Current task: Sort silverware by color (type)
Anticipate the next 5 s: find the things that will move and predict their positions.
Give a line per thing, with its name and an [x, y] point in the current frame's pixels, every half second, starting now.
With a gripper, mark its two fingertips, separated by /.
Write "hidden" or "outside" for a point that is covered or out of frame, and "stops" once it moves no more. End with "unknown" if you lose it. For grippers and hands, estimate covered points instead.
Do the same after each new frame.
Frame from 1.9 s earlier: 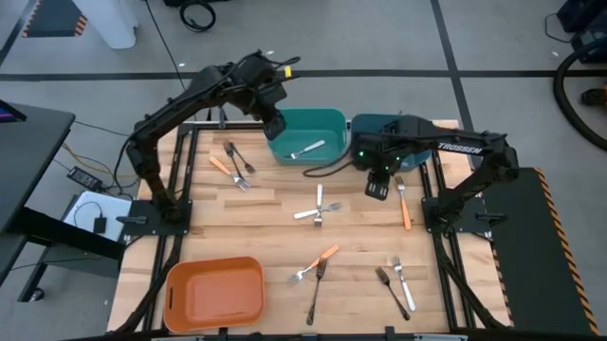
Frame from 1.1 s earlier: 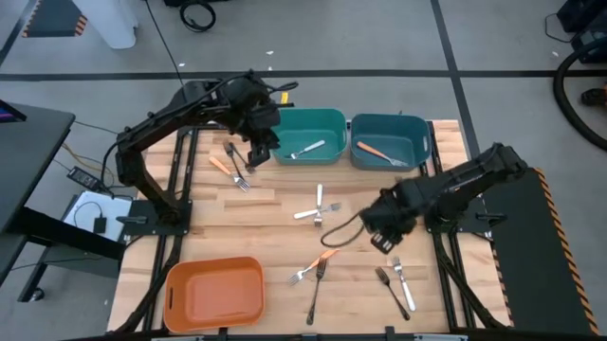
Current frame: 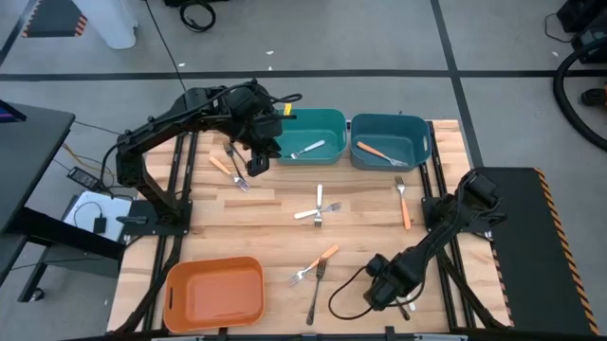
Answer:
dark metal fork: [393, 293] [393, 293] [392, 291] [392, 290] [386, 283] [376, 255] [361, 197] [353, 159] [351, 142] stops
robot's left gripper: [280, 149]/[280, 156] [280, 149]/[280, 156] [280, 149]/[281, 156] [280, 149]/[280, 155] [280, 149]/[280, 156] [281, 148]/[281, 155] [288, 150]/[289, 158] [330, 133]/[335, 140] [344, 130]/[350, 137] [350, 117]/[356, 123] [352, 122]/[356, 126]
robot's right gripper: [388, 296]/[394, 291] [391, 293]/[396, 288] [385, 288]/[391, 284] [389, 286]/[390, 286] [388, 287]/[388, 287] [368, 253]/[368, 253] [352, 199]/[352, 199] [353, 156]/[353, 156] [352, 137]/[352, 137] stops

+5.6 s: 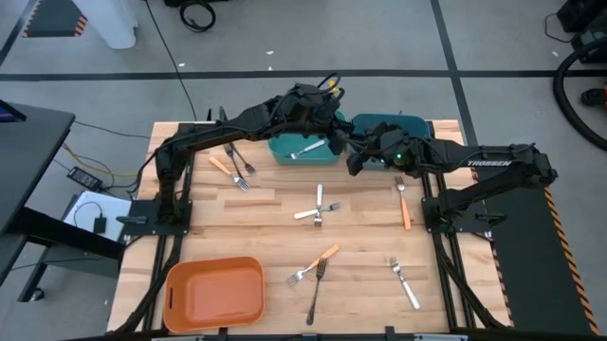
dark metal fork: [348, 139] hidden hidden hidden hidden [242, 281] [237, 284] [229, 289] [224, 295] stops
robot's left gripper: [353, 125]/[353, 125] [304, 150]/[304, 151] [252, 222]/[252, 222] [226, 267]/[226, 268] [234, 274]/[234, 275] [249, 277]/[249, 278] [237, 283]/[238, 284] [233, 281]/[233, 281] [235, 280]/[237, 286] [256, 254]/[260, 260] [263, 181]/[267, 186]
robot's right gripper: [346, 138]/[349, 135] [361, 130]/[366, 125] [364, 128]/[369, 123] [359, 130]/[364, 126] [360, 130]/[365, 125] [367, 126]/[372, 120] [387, 119]/[391, 112] [388, 121]/[392, 114] [387, 121]/[392, 114] [381, 137]/[384, 129] [353, 156]/[356, 148]

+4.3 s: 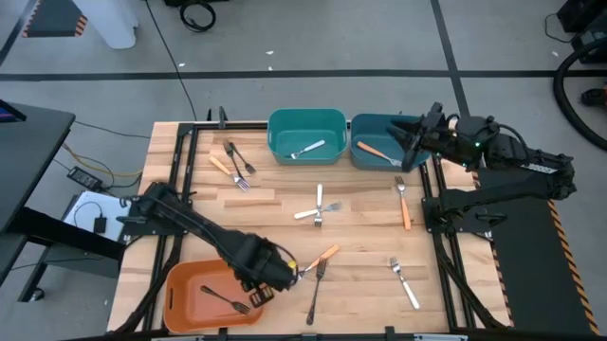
orange-handled fork: [404, 203] [404, 203] [404, 203] [404, 203] [404, 203] [404, 203] [404, 203] [404, 203] [405, 203] [390, 201] [375, 158]
robot's left gripper: [246, 274]/[249, 280] [263, 208]/[267, 213] [264, 151]/[268, 157] [256, 118]/[260, 124] [254, 118]/[257, 123] [262, 129]/[264, 134] [271, 119]/[274, 123] stops
robot's right gripper: [385, 129]/[389, 122] [365, 150]/[367, 142] [355, 154]/[360, 148] [392, 175]/[399, 173] [401, 200]/[408, 198] [398, 195]/[404, 194] [400, 195]/[407, 194] [399, 193]/[406, 193] [401, 195]/[402, 195] [390, 199]/[391, 199] [362, 145]/[363, 144]

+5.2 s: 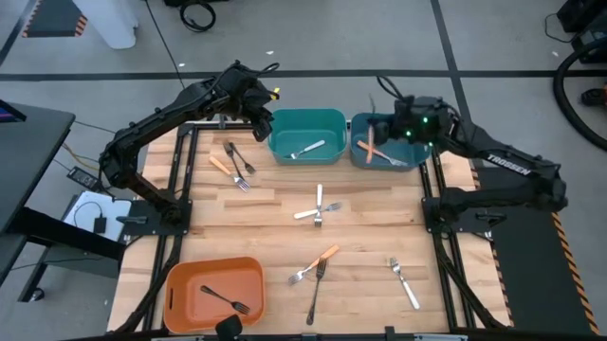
orange-handled fork: [371, 131] [385, 128] [386, 139] [388, 141] [389, 141] [389, 141] [389, 141] [389, 141] [389, 141] [389, 141] hidden
robot's left gripper: [271, 114]/[274, 118] [271, 114]/[274, 118] [271, 114]/[274, 119] [270, 113]/[273, 118] [264, 118]/[268, 123] [233, 127]/[240, 132] [228, 145]/[232, 151] [266, 166]/[270, 172] [289, 181]/[293, 187] [300, 194]/[304, 201] [309, 219]/[311, 227]
robot's right gripper: [368, 119]/[369, 119] [372, 117]/[373, 116] [376, 141]/[377, 140] [377, 145]/[379, 142] [382, 132]/[385, 127] [379, 123]/[383, 119] [375, 127]/[379, 124] [376, 132]/[380, 129] [372, 142]/[377, 139] [365, 154]/[369, 151] [367, 157]/[370, 153]

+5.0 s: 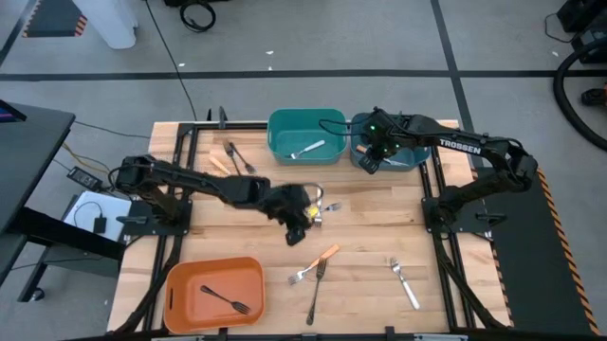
orange-handled fork: [314, 265] [314, 265] [314, 265] [314, 265] [314, 265] [314, 265] [314, 265] [313, 264] [312, 263] [308, 258] [305, 237]
robot's left gripper: [309, 219]/[311, 227] [313, 258]/[315, 266] [311, 257]/[314, 265] [308, 261]/[311, 269] [308, 261]/[312, 268] [303, 256]/[308, 263] [303, 256]/[308, 262] [303, 260]/[306, 265] [303, 260]/[304, 262] [304, 257]/[305, 259] [304, 244]/[305, 245]

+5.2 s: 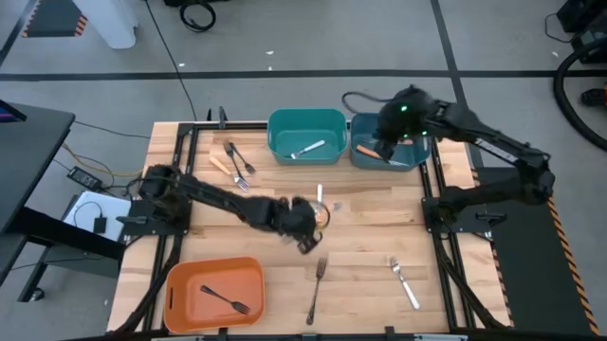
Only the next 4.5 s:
orange-handled fork: [304, 224] [317, 168] [324, 127] [329, 112] [329, 111] [328, 110] hidden hidden [382, 141] [384, 145]
robot's left gripper: [307, 225]/[308, 226] [315, 169]/[316, 170] [322, 123]/[324, 125] [324, 113]/[326, 115] [325, 110]/[326, 112] [321, 105]/[325, 112] [289, 90]/[294, 98] [269, 90]/[274, 98] [261, 84]/[268, 91] [256, 91]/[262, 98]
robot's right gripper: [372, 137]/[375, 132] [377, 115]/[381, 109] [362, 120]/[367, 115] [329, 110]/[333, 105] [329, 101]/[332, 99] [335, 93]/[336, 91] [364, 100]/[366, 98] [382, 131]/[383, 128] [380, 142]/[381, 137] [383, 126]/[384, 121]

